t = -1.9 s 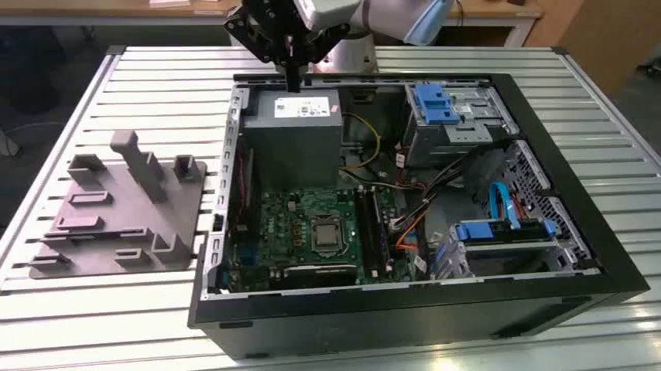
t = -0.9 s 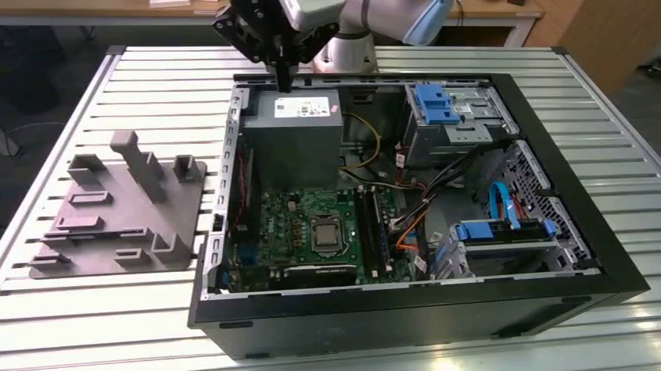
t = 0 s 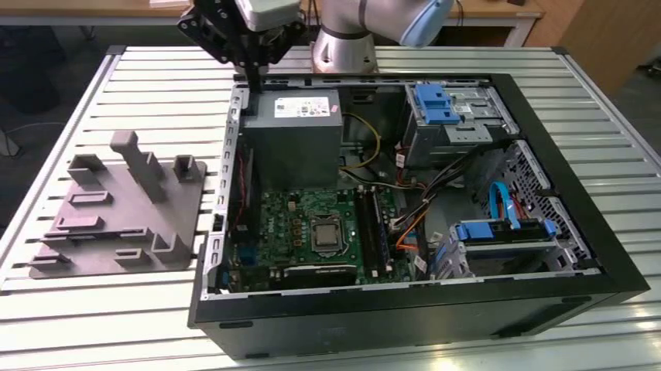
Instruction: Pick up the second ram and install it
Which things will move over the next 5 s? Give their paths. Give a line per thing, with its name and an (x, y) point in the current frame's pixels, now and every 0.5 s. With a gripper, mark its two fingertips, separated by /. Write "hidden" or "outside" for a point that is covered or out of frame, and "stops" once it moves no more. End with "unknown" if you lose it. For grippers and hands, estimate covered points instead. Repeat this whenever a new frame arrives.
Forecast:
gripper: (260, 93)/(260, 93) (247, 94)/(247, 94) (235, 94)/(234, 94) (226, 96)/(225, 96) (216, 99)/(216, 99) (207, 100)/(207, 100) (201, 102)/(201, 102) (195, 103)/(194, 103) (189, 105)/(189, 105) (183, 108)/(183, 108) (178, 112)/(178, 112)

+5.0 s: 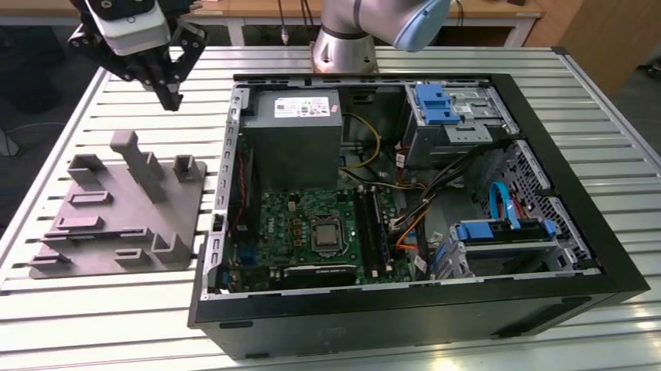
gripper: (178, 112)/(178, 112) (174, 117)/(173, 117) (169, 123)/(169, 123) (164, 128)/(163, 128) (158, 135)/(158, 135) (147, 142)/(146, 142) (129, 147)/(129, 147) (122, 151)/(122, 151) (119, 153)/(119, 153) (118, 161)/(118, 161) (116, 170)/(116, 170)

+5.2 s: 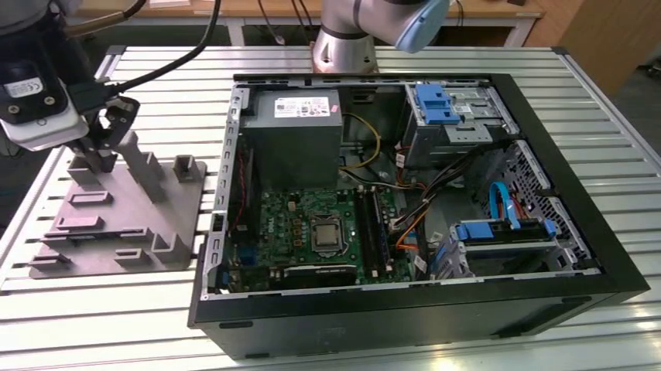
gripper: (115, 173)/(114, 173) (103, 179)/(103, 179) (88, 184)/(87, 184) (76, 189)/(76, 189) (75, 194)/(75, 194) (79, 198)/(79, 198) (83, 202)/(83, 202) (87, 206)/(87, 206) (91, 209)/(90, 209) (94, 213)/(94, 213) (96, 217)/(96, 217)

